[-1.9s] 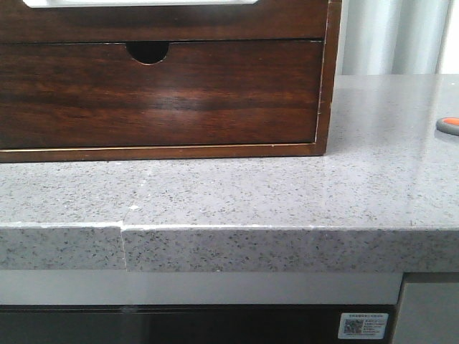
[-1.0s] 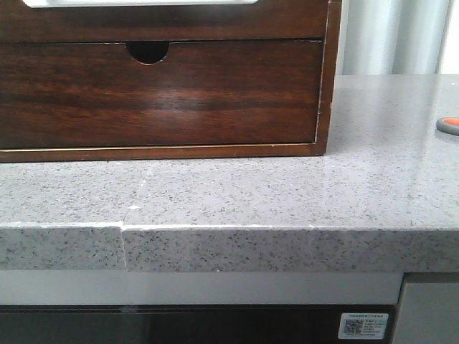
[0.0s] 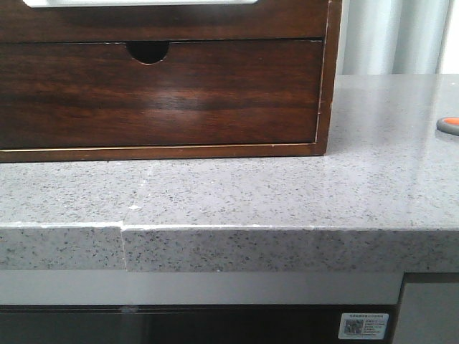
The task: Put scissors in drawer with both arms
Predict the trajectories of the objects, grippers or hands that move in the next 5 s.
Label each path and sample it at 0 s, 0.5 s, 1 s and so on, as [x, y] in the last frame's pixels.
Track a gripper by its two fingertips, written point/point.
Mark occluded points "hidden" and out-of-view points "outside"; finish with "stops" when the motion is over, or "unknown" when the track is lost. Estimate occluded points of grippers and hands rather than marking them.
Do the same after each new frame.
left gripper: outside outside outside outside outside outside [54, 18]/[49, 12] [53, 6]/[49, 1] [50, 6]/[47, 1] stops

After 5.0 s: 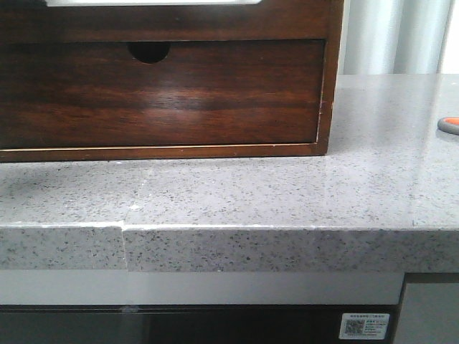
dark wooden drawer with white handle: [165, 21] [177, 24] [190, 29] [193, 32] stops

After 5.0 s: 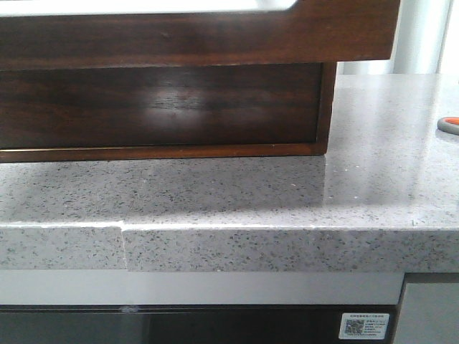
grey and orange scissors: [449, 126] [448, 125] [450, 83] hidden hidden hidden hidden hidden hidden hidden hidden

